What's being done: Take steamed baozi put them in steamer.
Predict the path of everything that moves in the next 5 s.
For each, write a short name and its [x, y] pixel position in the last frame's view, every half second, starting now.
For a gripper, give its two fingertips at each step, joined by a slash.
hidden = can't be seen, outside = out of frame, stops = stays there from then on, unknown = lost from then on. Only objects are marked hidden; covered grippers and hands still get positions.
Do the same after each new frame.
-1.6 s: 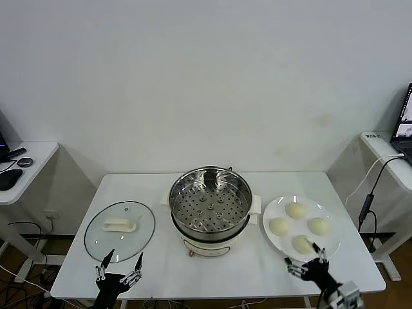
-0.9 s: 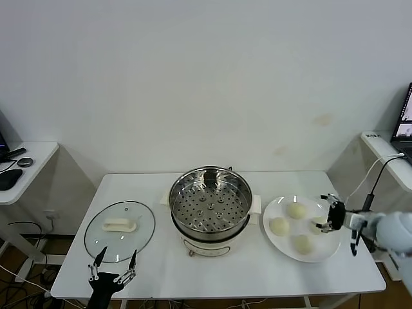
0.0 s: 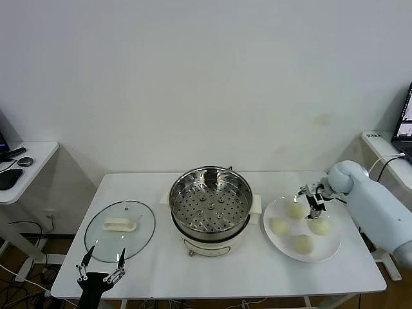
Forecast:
white baozi: [296, 211] [297, 208] [298, 205] [299, 203] [264, 184] [231, 172] [215, 185] [210, 188] stops
robot's left gripper: [94, 246]/[123, 249] [94, 245]/[124, 248] [91, 246]/[121, 249] [90, 246]/[121, 249] [87, 241]/[118, 244] [81, 237]/[112, 240] [77, 235]/[109, 237] [75, 234]/[107, 236] [73, 233]/[105, 235] [76, 231]/[108, 234] [73, 232]/[105, 234]
robot's right gripper: [296, 198]/[304, 218] [290, 199]/[296, 218] [292, 203]/[297, 216] [293, 193]/[298, 206] [264, 158]/[272, 171] [215, 178]/[228, 187] [206, 187]/[221, 191] [202, 190]/[218, 192] [201, 180]/[224, 186] [252, 174]/[270, 194] [290, 197]/[300, 220]

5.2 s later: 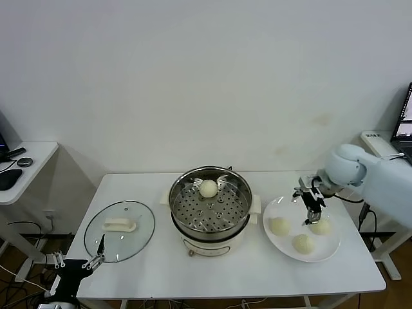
white baozi: [279, 226] [279, 226] [282, 221] [284, 216] [282, 205] [250, 183] [210, 192] [191, 205] [188, 204] stops
robot's left gripper: [70, 233]/[103, 235] [66, 235]/[99, 236] [63, 234]/[96, 236] [63, 234]/[96, 236] [66, 230]/[99, 232] [68, 226]/[101, 229] [64, 226]/[98, 228] [62, 224]/[95, 227] [61, 223]/[94, 226] [60, 223]/[94, 226] [68, 223]/[100, 226]
robot's right gripper: [292, 204]/[301, 227] [282, 211]/[289, 232] [274, 215]/[280, 234] [277, 217]/[281, 230] [282, 196]/[286, 208] [240, 174]/[244, 186] [203, 192]/[205, 203] [186, 201]/[187, 212] [185, 197]/[186, 209] [197, 181]/[201, 203] [258, 182]/[268, 206]

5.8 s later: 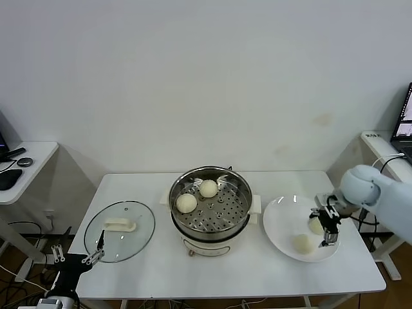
white baozi: [303, 244] [303, 244] [304, 240] [296, 215] [259, 187] [216, 197] [207, 214] [212, 217] [215, 220] stops
robot's left gripper: [70, 227]/[102, 230] [66, 227]/[99, 230] [65, 227]/[98, 230] [66, 224]/[99, 227] [63, 223]/[97, 226] [58, 224]/[93, 226] [58, 224]/[92, 226] [58, 225]/[92, 227] [58, 222]/[92, 225] [66, 219]/[100, 222] [66, 221]/[100, 224]
robot's right gripper: [309, 224]/[318, 247] [304, 232]/[312, 255] [302, 237]/[306, 249] [300, 210]/[303, 221] [253, 174]/[259, 185] [202, 198]/[215, 207] [202, 216]/[218, 220] [202, 215]/[226, 220] [220, 191]/[244, 205] [285, 187]/[298, 210] [317, 206]/[328, 228]

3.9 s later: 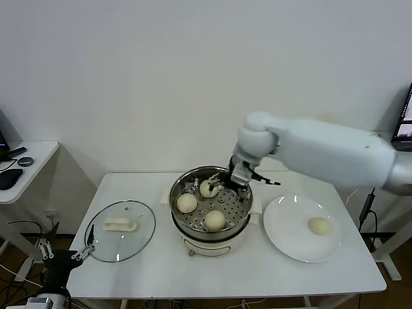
white baozi: [319, 226] [319, 226] [319, 226] [319, 226] [319, 226] [319, 226] [310, 207] [267, 182] [229, 189] [229, 197] [231, 200]
robot's left gripper: [57, 223]/[92, 225] [65, 219]/[98, 222] [67, 221]/[101, 224] [63, 221]/[97, 225] [64, 220]/[98, 224] [64, 220]/[98, 224] [64, 218]/[98, 221] [66, 216]/[100, 220] [62, 215]/[97, 218] stops
robot's right gripper: [212, 195]/[237, 206] [273, 184]/[288, 206] [314, 203]/[325, 226] [320, 213]/[329, 235] [319, 216]/[325, 234] [319, 222]/[322, 231] [315, 200]/[318, 210] [264, 174]/[266, 185] [230, 185]/[231, 196] [231, 192]/[232, 203] [233, 186]/[234, 207]

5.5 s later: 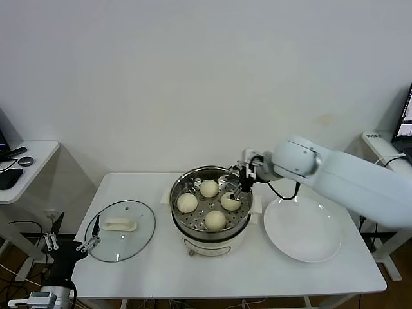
glass lid with cream handle: [120, 231] [120, 231] [120, 231] [120, 231] [120, 231] [120, 231] [117, 229] [114, 222] [117, 205] [154, 194] [190, 192]
robot's left gripper: [62, 213]/[97, 216] [69, 216]/[103, 218] [76, 223]/[109, 226] [93, 219]/[112, 232] [108, 214]/[114, 229] [112, 205]/[116, 220] [116, 204]/[118, 213] [114, 202]/[114, 204] [101, 179]/[103, 181] [135, 166]/[136, 168] [183, 165]/[183, 168]
robot's right gripper: [229, 173]/[226, 197] [236, 166]/[223, 188] [277, 182]/[253, 195] [352, 215]/[322, 216] [375, 232]/[343, 229] [371, 237]/[338, 234] [351, 241]/[320, 241] [331, 241]/[303, 243] [311, 244]/[286, 250] [302, 246]/[277, 252] [300, 246]/[275, 253]

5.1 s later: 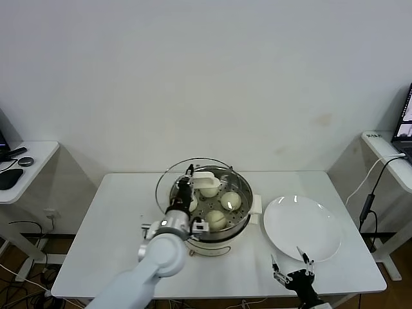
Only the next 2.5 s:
glass lid with cream handle: [197, 192] [207, 196] [210, 197] stops
robot's left gripper: [189, 165]/[189, 168] [203, 170]/[203, 172] [205, 172]/[205, 174] [207, 174]/[208, 177] [209, 175]/[209, 178] [201, 173]/[207, 187]

